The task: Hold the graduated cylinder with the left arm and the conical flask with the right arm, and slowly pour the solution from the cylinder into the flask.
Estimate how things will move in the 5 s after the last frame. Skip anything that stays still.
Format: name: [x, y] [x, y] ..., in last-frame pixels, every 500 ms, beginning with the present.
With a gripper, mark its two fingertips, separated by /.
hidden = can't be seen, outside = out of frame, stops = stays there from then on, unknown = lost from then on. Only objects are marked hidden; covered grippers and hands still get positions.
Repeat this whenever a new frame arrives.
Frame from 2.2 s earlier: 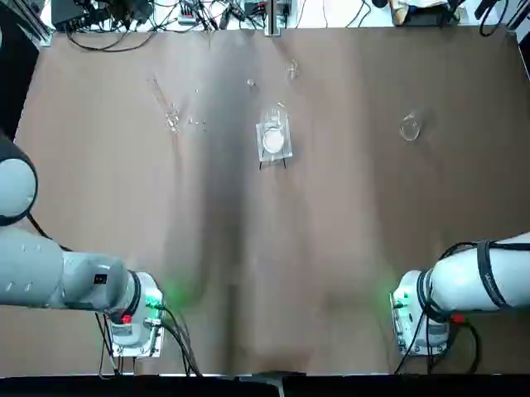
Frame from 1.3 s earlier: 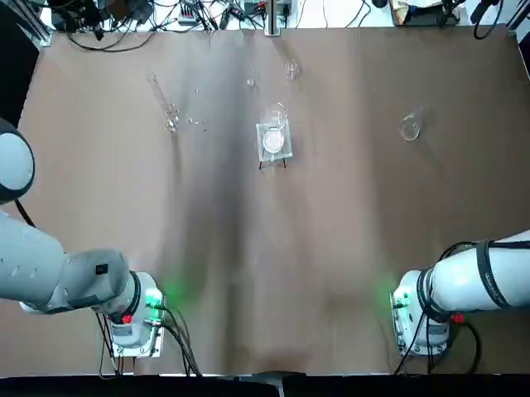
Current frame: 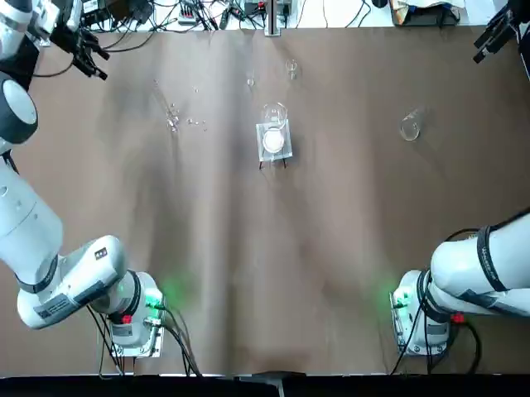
clear graduated cylinder: [164, 103] [164, 103] [164, 103] [164, 103] [164, 103] [164, 103] [164, 103] [163, 102] [162, 97] [160, 79] [174, 56]
left gripper: [106, 79]/[108, 57] [123, 95]/[126, 72] [135, 102]/[137, 78] [146, 109]/[149, 84] [157, 114]/[160, 89] [162, 110]/[168, 89] [165, 107]/[169, 92] [166, 105]/[168, 94] [166, 101]/[168, 91] [164, 82]/[167, 72] [181, 64]/[184, 53]
right gripper: [475, 45]/[475, 61] [461, 59]/[470, 78] [452, 70]/[460, 90] [443, 81]/[450, 101] [434, 91]/[440, 111] [429, 98]/[435, 118] [425, 100]/[430, 120] [422, 101]/[427, 119] [418, 103]/[422, 120] stops

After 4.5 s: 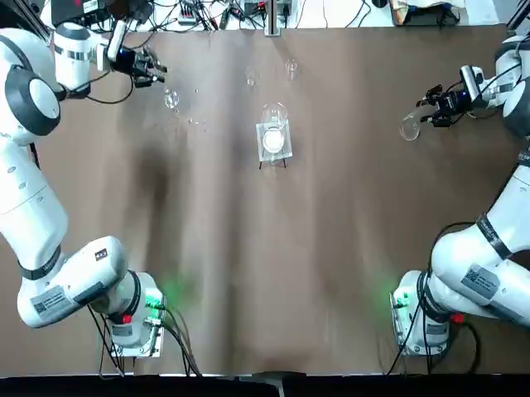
clear graduated cylinder: [160, 77] [175, 54] [194, 58] [212, 63] [228, 68] [233, 74] [237, 79] [238, 83] stops
clear glass flask: [414, 123] [414, 123] [414, 123] [414, 123] [414, 123] [414, 123] [415, 121] [418, 116] [422, 94] [427, 69] [427, 50]
left gripper: [164, 80]/[166, 70] [182, 62]/[185, 52] [199, 66]/[203, 56] [216, 72]/[221, 62] [230, 78]/[235, 68] [235, 84]/[240, 74] [239, 89]/[244, 79] [241, 93]/[246, 84] stops
right gripper: [417, 104]/[421, 121] [416, 106]/[419, 118] [416, 106]/[418, 118] [416, 105]/[418, 118] [416, 105]/[417, 118] [415, 106]/[417, 118] [416, 105]/[417, 117] [418, 100]/[419, 112] [421, 77]/[423, 89] [423, 49]/[426, 61] [422, 28]/[423, 41]

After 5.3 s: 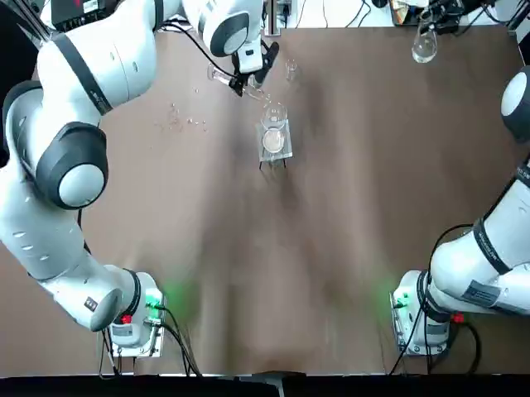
clear graduated cylinder: [238, 85] [238, 86] [238, 86] [238, 85] [238, 85] [237, 83] [237, 82] [237, 84] [234, 82] [226, 74] [217, 66]
clear glass flask: [426, 41] [409, 37] [395, 33] [392, 31] [387, 30] [387, 31] [386, 33] [379, 38] [370, 44] [358, 54] [345, 65]
left gripper: [241, 96]/[247, 86] [241, 96]/[246, 86] [240, 97]/[246, 86] [240, 96]/[246, 86] [241, 96]/[246, 86] [240, 95]/[246, 85] [239, 95]/[244, 85] [239, 96]/[245, 87] [237, 95]/[243, 85] [228, 84]/[234, 75] [220, 74]/[225, 65]
right gripper: [420, 17]/[421, 31] [399, 14]/[401, 27] [381, 11]/[383, 23] [374, 8]/[377, 19] [368, 8]/[370, 18] [368, 8]/[370, 19] [366, 10]/[369, 21] [358, 16]/[362, 27] [349, 24]/[352, 35] [336, 38]/[337, 49] [323, 52]/[322, 64]

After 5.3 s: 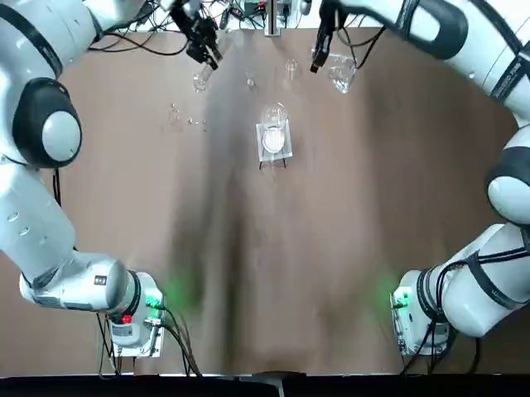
clear graduated cylinder: [212, 61] [192, 78] [176, 93] [174, 101] [172, 105] [171, 108] stops
clear glass flask: [339, 70] [320, 91] [306, 106] [302, 105] [300, 105] [300, 104] [300, 102] [297, 97] [300, 85] [334, 62] [381, 52]
left gripper: [215, 69]/[220, 60] [195, 84]/[200, 75] [179, 98]/[183, 88] [177, 106]/[180, 96] [176, 110]/[178, 101] [173, 112]/[177, 96] [162, 111]/[169, 86] [143, 102]/[151, 77] [125, 85]/[133, 60] [124, 63]/[130, 39] [143, 57]/[141, 37]
right gripper: [316, 60]/[314, 72] [299, 83]/[297, 94] [287, 100]/[286, 112] [286, 102]/[286, 114] [286, 104]/[286, 116] [287, 104]/[287, 117] [285, 100]/[284, 112] [278, 89]/[276, 100] [279, 73]/[277, 84] [316, 49]/[314, 60] [367, 32]/[367, 44]

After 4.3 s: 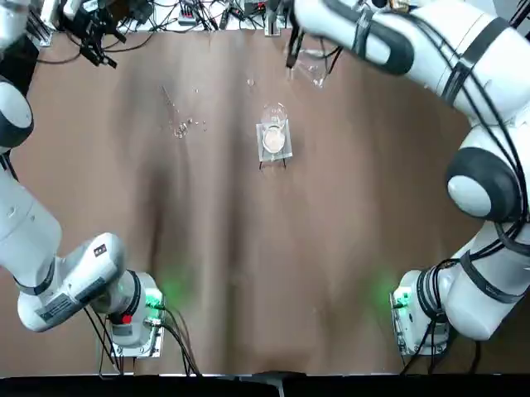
clear glass flask: [311, 67] [359, 57] [407, 47] [423, 66] [417, 100] [409, 116] [409, 120] stops
left gripper: [115, 66]/[125, 41] [134, 60]/[136, 38] [153, 53]/[147, 36] [162, 49]/[145, 36] [164, 47]/[136, 37] [161, 45]/[132, 37] [157, 43]/[127, 37] [148, 37]/[117, 34] [135, 27]/[105, 27] stops
right gripper: [291, 56]/[289, 68] [343, 40]/[342, 51] [395, 23]/[395, 35] [415, 44]/[416, 55] [411, 83]/[413, 93] [405, 99]/[407, 110] [406, 102]/[408, 113] [406, 102]/[409, 115] [415, 98]/[418, 116] [427, 84]/[431, 101] [433, 54]/[438, 65]

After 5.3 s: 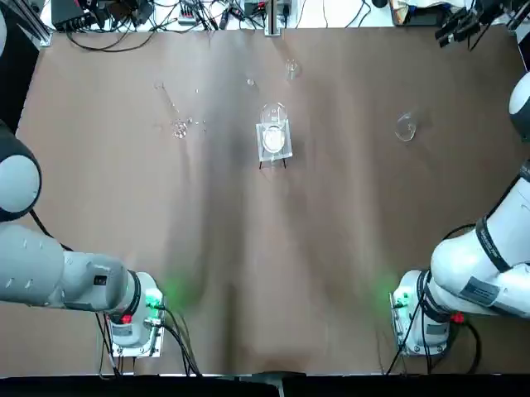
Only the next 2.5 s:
right gripper: [436, 36]/[441, 45] [438, 29]/[468, 25] [439, 26]/[470, 15] [439, 26]/[470, 10] stops

